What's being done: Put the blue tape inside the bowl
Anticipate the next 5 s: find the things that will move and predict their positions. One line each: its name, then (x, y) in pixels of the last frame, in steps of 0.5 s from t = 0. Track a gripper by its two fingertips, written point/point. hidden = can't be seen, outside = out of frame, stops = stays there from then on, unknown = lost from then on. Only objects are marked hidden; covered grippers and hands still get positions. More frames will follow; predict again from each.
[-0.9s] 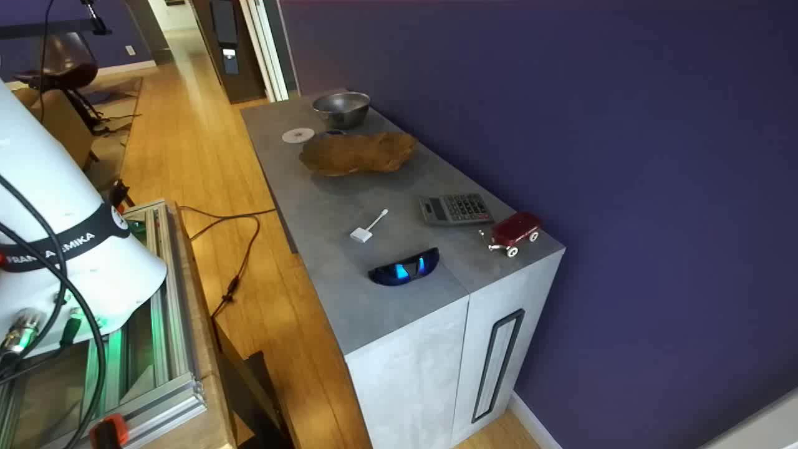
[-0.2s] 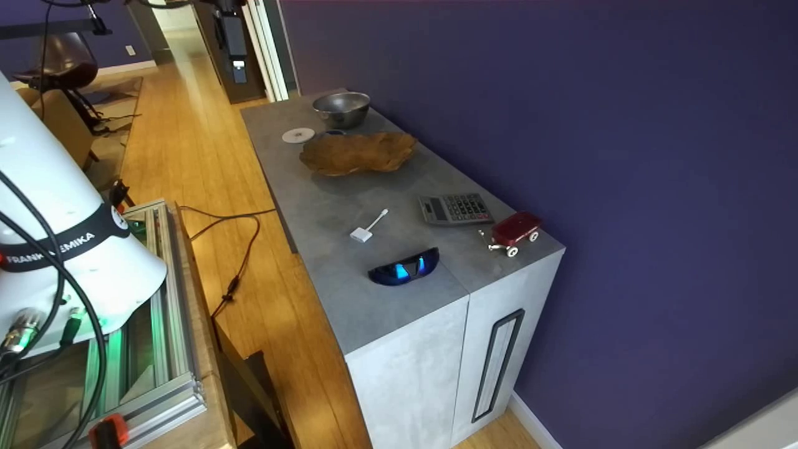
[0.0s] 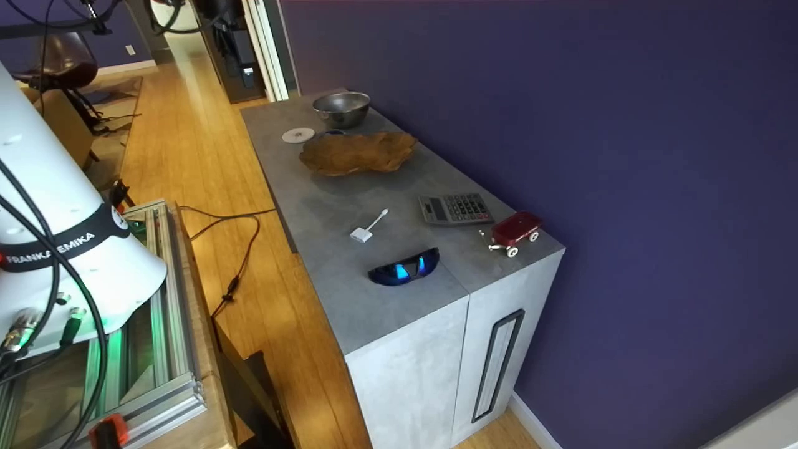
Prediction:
blue tape roll: (330, 138) (330, 138) (330, 138) (330, 138) (330, 138) (330, 138) (330, 138) (330, 138) (330, 138) (329, 137) (305, 130)
gripper: (251, 86)/(237, 77) (266, 91)/(243, 85) (272, 94)/(244, 89) (284, 115)/(255, 111) (302, 110)/(273, 111) (313, 118)/(284, 121) (313, 120)/(284, 123) (323, 129)/(295, 132) (326, 136)/(304, 140) (322, 139)/(314, 141) (303, 137)/(300, 137)

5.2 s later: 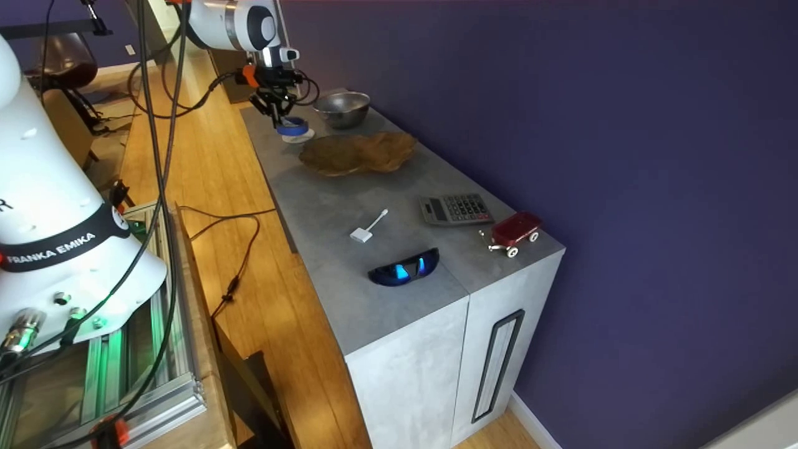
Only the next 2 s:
blue tape roll: (292, 126) (294, 89) (304, 67) (329, 86) (337, 99)
gripper: (281, 127)/(277, 127) (248, 79)/(243, 79) (300, 67)/(296, 68) (317, 88)/(314, 88) (332, 101)/(326, 102)

